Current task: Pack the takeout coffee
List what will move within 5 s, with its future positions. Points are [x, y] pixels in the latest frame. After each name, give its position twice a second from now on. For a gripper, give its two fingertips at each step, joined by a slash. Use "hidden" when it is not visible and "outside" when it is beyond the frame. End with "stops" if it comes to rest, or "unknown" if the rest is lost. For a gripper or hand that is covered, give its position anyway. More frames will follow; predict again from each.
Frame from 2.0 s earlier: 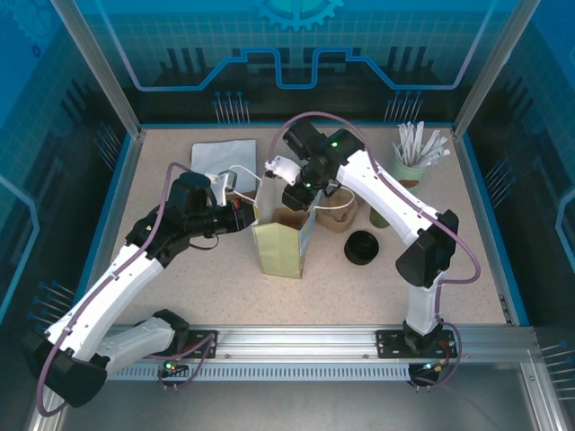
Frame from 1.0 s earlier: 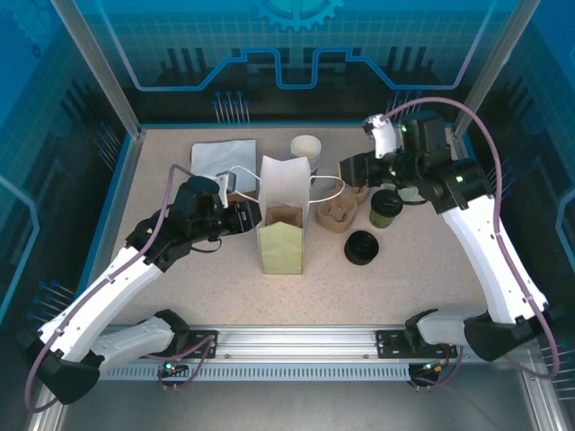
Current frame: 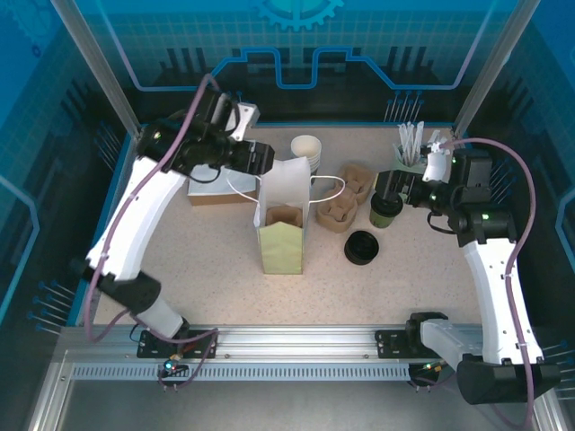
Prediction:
paper bag with white handles: [282, 218] [282, 218] [284, 214] [273, 212] [271, 212] [278, 213] [288, 216] [293, 222] [293, 227] [295, 231] [298, 237]
brown pulp cup carrier: [284, 229] [284, 229] [284, 226] [275, 223] [270, 220] [273, 217] [282, 224] [289, 234] [289, 239] [291, 243] [296, 250]
robot's left gripper: [240, 153]/[268, 160] [257, 162]/[278, 177] [271, 157]/[277, 162] [263, 154]/[263, 154] [259, 162]/[259, 162] [260, 163]/[260, 163] [266, 171]/[266, 171] [269, 176]/[269, 176] [271, 179]/[271, 179] [274, 183]/[274, 183] [274, 187]/[274, 187]
robot's right gripper: [378, 179]/[406, 183] [382, 185]/[410, 189] [380, 188]/[407, 193] [385, 191]/[414, 197] [394, 205]/[427, 213] [391, 211]/[423, 219] [379, 210]/[411, 215] [374, 207]/[406, 211] [372, 207]/[403, 209] [369, 203]/[400, 204] [372, 210]/[399, 210]

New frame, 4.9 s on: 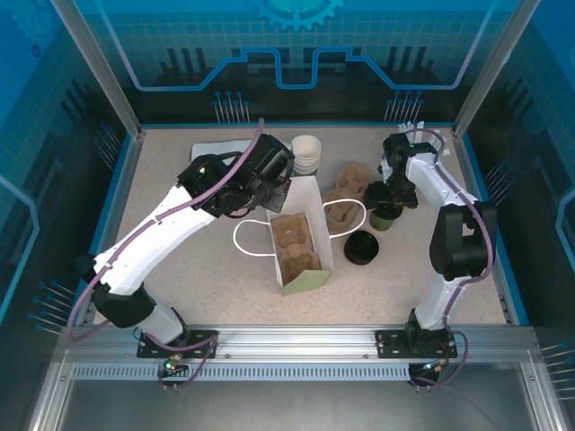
green coffee cup with black lid: [385, 212] [391, 203] [377, 175] [340, 167] [333, 161] [309, 187] [297, 217] [297, 230] [303, 233] [309, 236] [311, 238]
robot's left gripper: [274, 187]/[274, 187] [268, 190]/[268, 190] [266, 188]/[266, 188] [263, 189]/[266, 189] [262, 192]/[265, 191] [262, 192]/[264, 192] [262, 194]/[264, 194] stops
robot's right gripper: [372, 209]/[398, 209] [378, 201]/[406, 200] [368, 176]/[399, 171] [328, 177]/[358, 166] [331, 166]/[363, 154] [298, 195]/[327, 181] [282, 223]/[309, 209] [280, 234]/[307, 220] [287, 232]/[313, 220] [295, 233]/[321, 220] [299, 240]/[325, 226]

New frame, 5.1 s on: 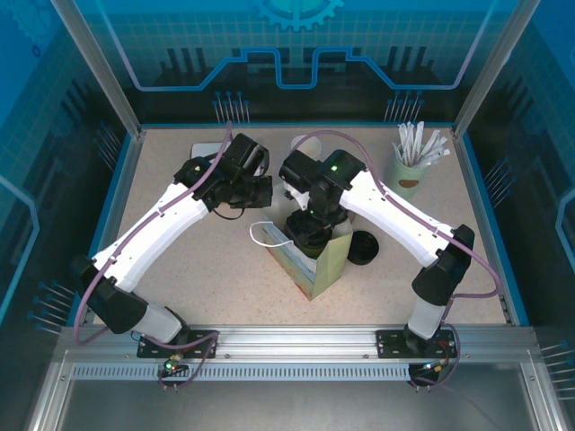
robot's right gripper: [300, 241]/[325, 227] [300, 244]/[324, 230] [303, 249]/[327, 234] [308, 254]/[332, 239] [301, 246]/[325, 232] [301, 247]/[324, 233] [307, 251]/[332, 237] [310, 255]/[335, 241] stops

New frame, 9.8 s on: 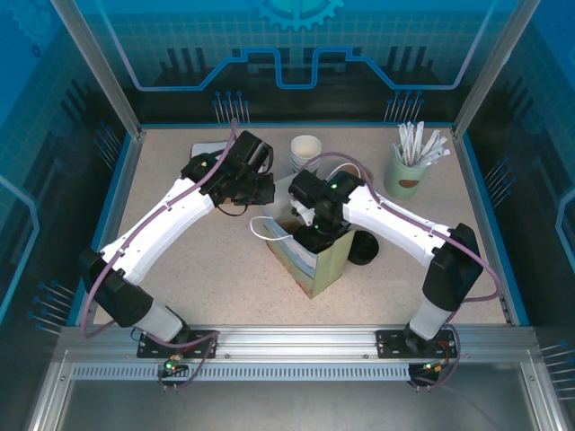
robot's right gripper: [302, 256]/[326, 244] [301, 258]/[324, 247] [301, 260]/[323, 249] [301, 260]/[323, 249] [300, 261]/[323, 250] [299, 261]/[321, 250] [298, 262]/[320, 251] [298, 262]/[320, 252] [298, 262]/[320, 252] [295, 257]/[323, 244] [292, 243]/[321, 229]

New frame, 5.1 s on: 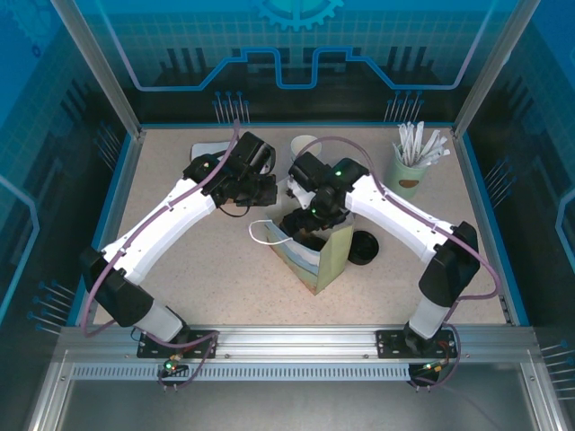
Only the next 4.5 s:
robot's left gripper: [268, 196]/[271, 196] [268, 196]/[271, 196] [269, 195]/[272, 195] [267, 195]/[275, 195] [262, 188]/[285, 187] [234, 181]/[263, 179] [216, 193]/[247, 191] stops
robot's right gripper: [291, 239]/[321, 226] [295, 225]/[326, 212] [308, 206]/[338, 194] [320, 200]/[348, 190] [338, 185]/[365, 179] [387, 166]/[416, 165] [391, 158]/[405, 156] [397, 157]/[406, 156] [396, 149]/[401, 148] [401, 147]/[404, 147]

